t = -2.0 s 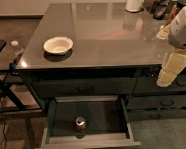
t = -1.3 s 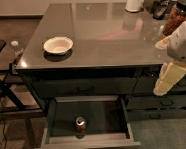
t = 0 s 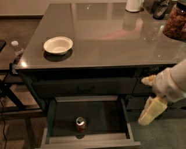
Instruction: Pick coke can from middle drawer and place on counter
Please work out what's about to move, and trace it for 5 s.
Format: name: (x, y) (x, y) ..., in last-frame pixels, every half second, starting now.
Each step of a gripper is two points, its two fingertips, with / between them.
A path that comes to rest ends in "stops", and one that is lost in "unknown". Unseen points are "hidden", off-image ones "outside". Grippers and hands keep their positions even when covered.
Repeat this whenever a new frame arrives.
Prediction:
white gripper with yellow fingers: (142, 123)/(142, 81) (133, 136)/(134, 95) (131, 139)/(132, 98) (127, 138)/(129, 99) (115, 136)/(119, 102) (113, 138)/(117, 104) (108, 141)/(112, 109) (103, 142)/(108, 112) (101, 143)/(105, 113) (94, 139)/(99, 112) (90, 137)/(95, 111)

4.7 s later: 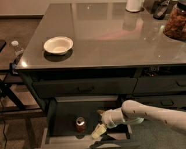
white gripper with yellow fingers: (92, 138)/(97, 111) (88, 137)/(94, 111) (85, 136)/(91, 110) (82, 134)/(89, 109) (81, 134)/(88, 108) (80, 133)/(87, 108) (79, 134)/(87, 110) (78, 135)/(86, 111) (78, 131)/(85, 113) (77, 127)/(83, 116) (77, 126)/(83, 116)

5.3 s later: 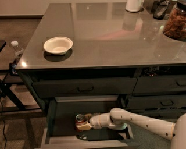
red coke can: (80, 123) (79, 119) (78, 116) (79, 112) (83, 108) (87, 104) (89, 96) (91, 92) (93, 86) (96, 79) (97, 70)
white gripper with yellow fingers: (77, 126)/(83, 116) (76, 123)/(82, 113) (74, 120)/(82, 110) (75, 117)/(83, 106) (79, 113)/(87, 101) (82, 109)/(91, 97) (84, 101)/(93, 88) (86, 97)/(95, 84) (88, 90)/(97, 78) (90, 83)/(100, 71) (91, 75)/(101, 62)

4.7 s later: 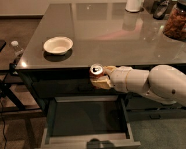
red coke can: (97, 77) (97, 67) (96, 52) (95, 50) (92, 44) (90, 38) (92, 38) (95, 38) (95, 40) (95, 43) (95, 44)
white gripper with yellow fingers: (91, 81)/(101, 69) (91, 72)/(101, 59) (90, 57)/(101, 43) (89, 56)/(101, 42) (87, 49)/(98, 35) (84, 42)/(95, 29) (87, 41)/(98, 30) (90, 41)/(100, 31) (90, 41)/(101, 32) (90, 44)/(100, 35) (90, 46)/(100, 37)

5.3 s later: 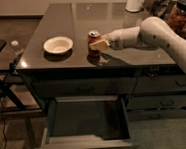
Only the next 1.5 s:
white gripper with yellow fingers: (90, 46)/(100, 37) (89, 49)/(102, 37) (89, 52)/(105, 36) (89, 54)/(106, 36)

